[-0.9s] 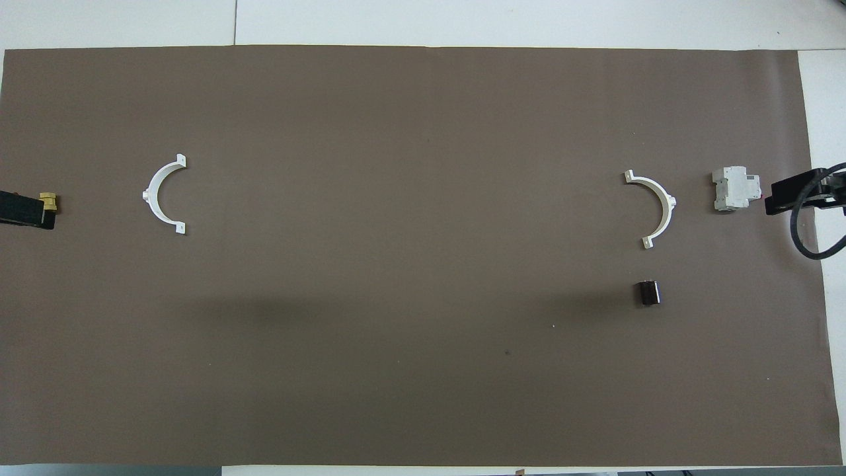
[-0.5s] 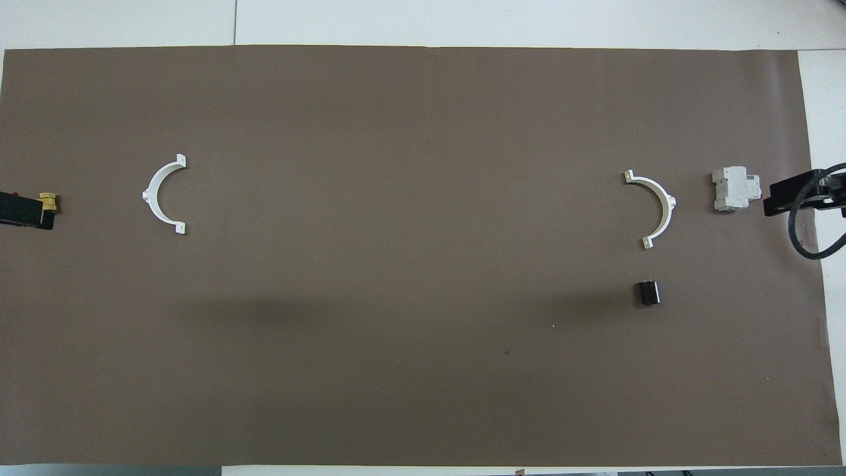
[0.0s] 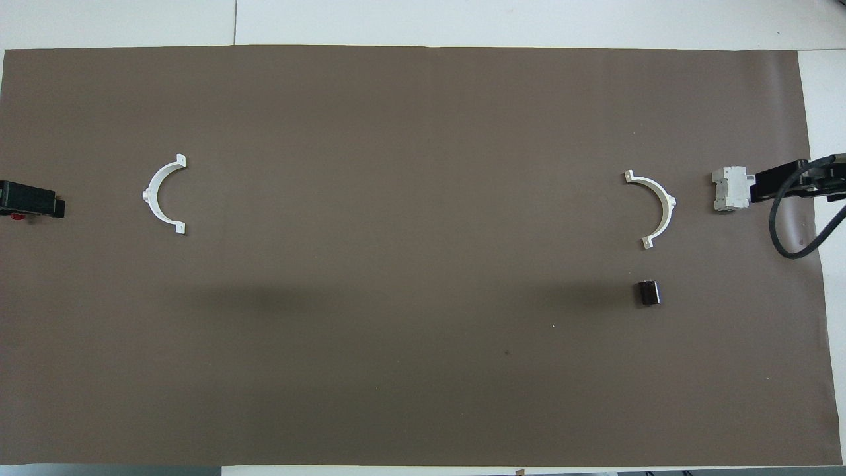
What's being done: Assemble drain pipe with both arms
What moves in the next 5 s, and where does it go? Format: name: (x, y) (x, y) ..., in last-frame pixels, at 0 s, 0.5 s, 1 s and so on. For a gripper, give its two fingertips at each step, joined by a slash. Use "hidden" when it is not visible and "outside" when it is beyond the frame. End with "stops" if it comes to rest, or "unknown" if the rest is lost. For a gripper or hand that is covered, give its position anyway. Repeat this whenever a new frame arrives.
white half-ring pipe clamp: (164, 194) (164, 194) (164, 194) (164, 194) (164, 194) (167, 196) (156, 198) (151, 196) (188, 182) (278, 168) (362, 168)
white half-ring pipe clamp: (652, 208) (652, 208) (652, 208) (652, 208) (652, 208) (644, 201) (512, 184) (458, 185) (457, 194) stops
robot's left gripper: (56, 208)/outside (97, 193)/(35, 192) (143, 182)/(91, 181) (163, 189)/(121, 188) (163, 194)/(134, 194) (154, 194)/(144, 194) (145, 195)/(134, 195) (128, 197)/(116, 197) (160, 179)/(148, 179) (268, 165)/(256, 165) (351, 168)/(341, 168)
robot's right gripper: (827, 193)/(756, 194) (730, 162)/(672, 167) (703, 179)/(657, 193) (681, 188)/(644, 201) (675, 196)/(652, 205) (661, 191)/(652, 194) (518, 169)/(507, 170) (473, 182)/(463, 182) (478, 194)/(464, 196) (490, 172)/(447, 177) (597, 119)/(541, 114)

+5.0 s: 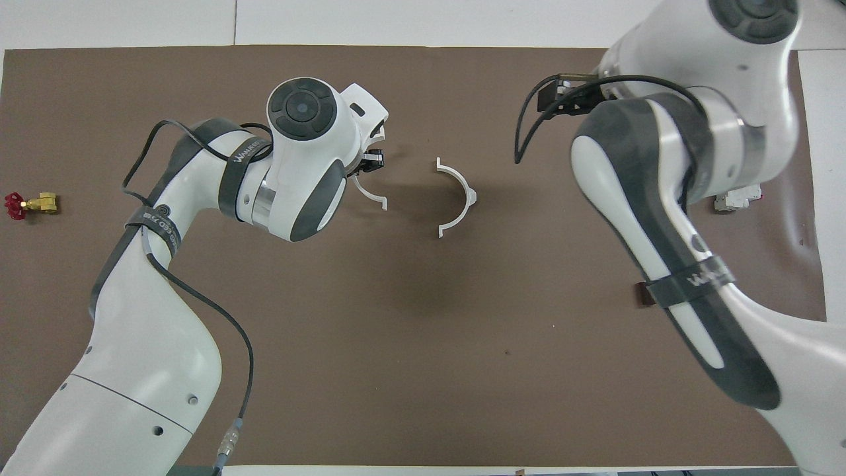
white half-ring pipe clamp: (366, 168) (388, 180) (409, 193) (417, 196) stops
robot's left gripper: (354, 168)/(343, 169) (377, 177)/(367, 177) (400, 193)/(390, 193) (407, 196)/(397, 195) (407, 195)/(397, 194) (409, 193)/(398, 192) (414, 174)/(366, 176) (299, 142)/(246, 156) (190, 145)/(132, 158) (91, 169)/(20, 180) (38, 194)/outside
robot's right gripper: (608, 119)/(551, 113) (708, 147)/(643, 137) (767, 186)/(698, 176) (795, 217)/(724, 208) (798, 218)/(725, 213) (797, 219)/(724, 215) (820, 223)/(745, 218) (838, 225)/(764, 217) (830, 226)/(757, 218) stops

